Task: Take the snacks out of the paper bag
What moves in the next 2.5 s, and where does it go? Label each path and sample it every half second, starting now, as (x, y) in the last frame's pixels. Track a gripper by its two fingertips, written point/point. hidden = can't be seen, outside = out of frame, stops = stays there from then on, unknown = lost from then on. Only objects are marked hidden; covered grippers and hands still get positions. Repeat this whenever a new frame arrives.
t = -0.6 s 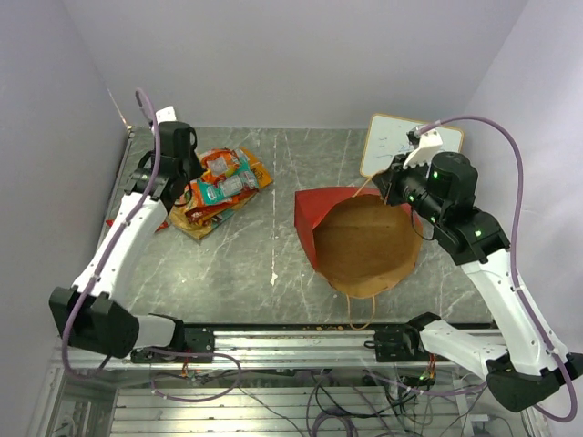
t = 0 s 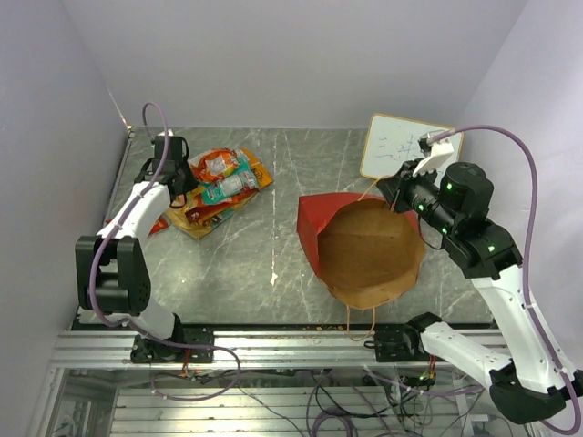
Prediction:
red paper bag: (361, 248) (356, 242) (354, 229) (363, 224) (373, 218) (377, 216)
robot's left gripper: (189, 186)/(193, 184) (182, 187)/(203, 178) (181, 192)/(207, 181) (195, 199)/(221, 190) (213, 128)/(242, 123) (135, 112)/(170, 101)
robot's right gripper: (377, 181)/(378, 181) (381, 161)/(381, 161) (408, 170)/(409, 170) (429, 171)/(436, 173) (423, 163)/(465, 169) (481, 176)/(522, 191)

